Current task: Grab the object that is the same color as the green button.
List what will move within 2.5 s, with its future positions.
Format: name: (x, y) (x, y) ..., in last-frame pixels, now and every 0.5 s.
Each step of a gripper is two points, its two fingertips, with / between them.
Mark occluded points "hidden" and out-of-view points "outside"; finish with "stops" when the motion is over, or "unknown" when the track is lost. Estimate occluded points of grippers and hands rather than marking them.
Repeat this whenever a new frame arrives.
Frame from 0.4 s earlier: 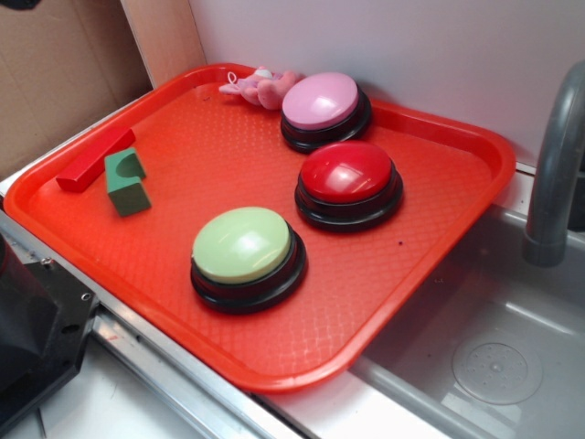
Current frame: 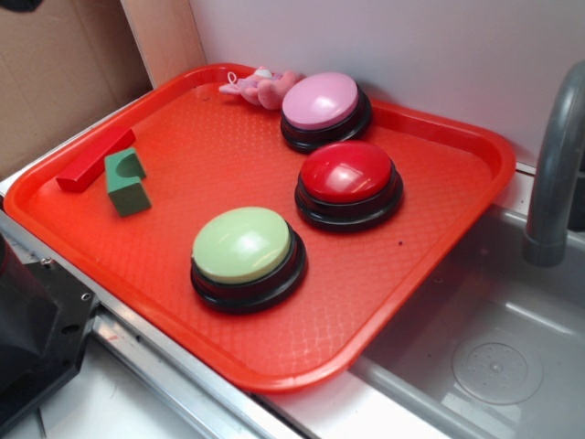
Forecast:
green arch block: (127, 182) (127, 182) (127, 182) (127, 182) (117, 187) (111, 189)
robot's right gripper: outside/(31, 11) outside/(46, 59) (20, 119)/(96, 108) (54, 165)/(125, 155) (65, 197)/(131, 183) (94, 197)/(131, 189)

